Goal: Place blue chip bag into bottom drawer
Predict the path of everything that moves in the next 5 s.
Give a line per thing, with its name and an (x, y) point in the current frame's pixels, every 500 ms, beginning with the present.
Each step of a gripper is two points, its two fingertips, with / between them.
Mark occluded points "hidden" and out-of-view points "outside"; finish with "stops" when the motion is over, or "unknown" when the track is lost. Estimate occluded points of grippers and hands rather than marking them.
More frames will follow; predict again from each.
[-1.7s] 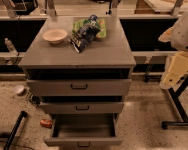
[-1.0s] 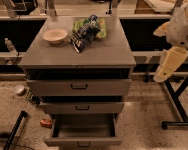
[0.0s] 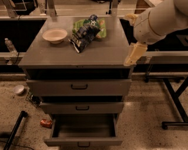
blue chip bag: (84, 37) (84, 37) (84, 37) (84, 37) (84, 37) (84, 37) (84, 37) (84, 37) (84, 36) (86, 37) (91, 40)
robot gripper: (124, 18)/(126, 65) (123, 13)/(124, 61) (112, 10)/(118, 56) (100, 9)/(110, 52) (94, 9)/(104, 49) (89, 9)/(99, 46) (85, 11)/(94, 44) (82, 17)/(89, 40) (84, 26)/(86, 34) (87, 28)/(89, 34) (93, 31)/(95, 37)

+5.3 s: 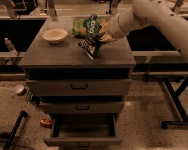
blue chip bag: (95, 43) (99, 52) (103, 56) (103, 63) (104, 69) (104, 77) (103, 86) (103, 97) (103, 101) (100, 108) (97, 116)
robot gripper: (98, 33)/(99, 40) (103, 42)/(104, 48) (107, 46)/(107, 53) (108, 54)/(107, 60) (109, 62)/(108, 68) (110, 70)/(108, 76) (108, 80)/(106, 85) (108, 91)/(106, 96) (108, 96)/(106, 100) (105, 103)/(103, 108) (101, 112)/(100, 116)

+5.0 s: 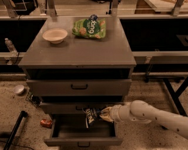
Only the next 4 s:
blue chip bag: (97, 116) (95, 122) (94, 123) (94, 123) (93, 122) (93, 123) (98, 129) stops
robot gripper: (101, 112)/(100, 116) (99, 117)/(98, 122) (98, 119)/(97, 123) (98, 120)/(96, 123) (97, 120)/(95, 123) (96, 121)/(95, 124) (97, 120)/(93, 128) (99, 121)/(95, 129) (102, 122)/(97, 129)

